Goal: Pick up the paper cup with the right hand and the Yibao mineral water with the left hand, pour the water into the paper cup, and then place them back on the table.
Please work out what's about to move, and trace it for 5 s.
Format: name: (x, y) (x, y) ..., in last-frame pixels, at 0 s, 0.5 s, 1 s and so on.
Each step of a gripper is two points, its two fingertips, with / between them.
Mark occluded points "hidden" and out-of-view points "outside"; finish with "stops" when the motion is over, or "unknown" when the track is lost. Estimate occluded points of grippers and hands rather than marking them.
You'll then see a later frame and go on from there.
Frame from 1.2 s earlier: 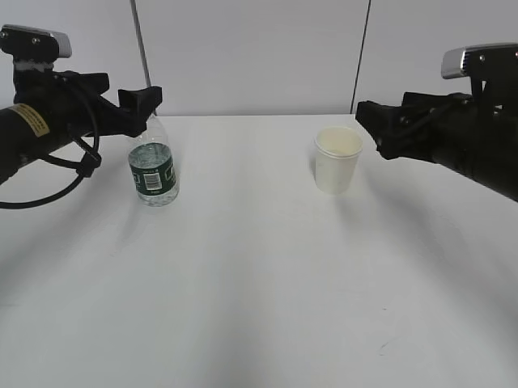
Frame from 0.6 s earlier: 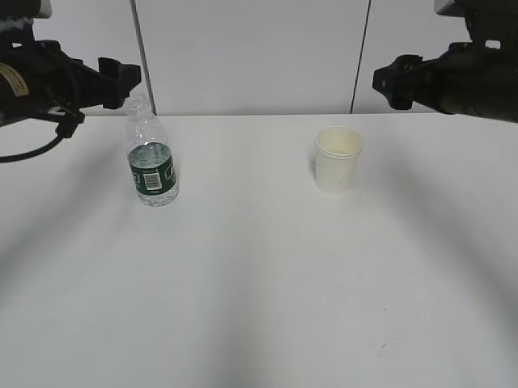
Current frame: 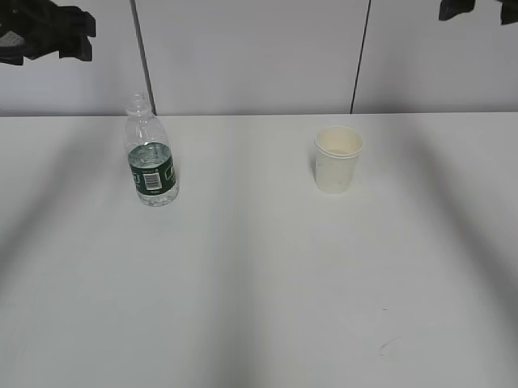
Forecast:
robot's left gripper: (33, 53)/(80, 51) (7, 63)/(60, 59) (0, 76)/(53, 75) outside outside outside stops
robot's right gripper: (450, 10)/(503, 14) (469, 27)/outside (468, 48)/outside outside outside outside stops

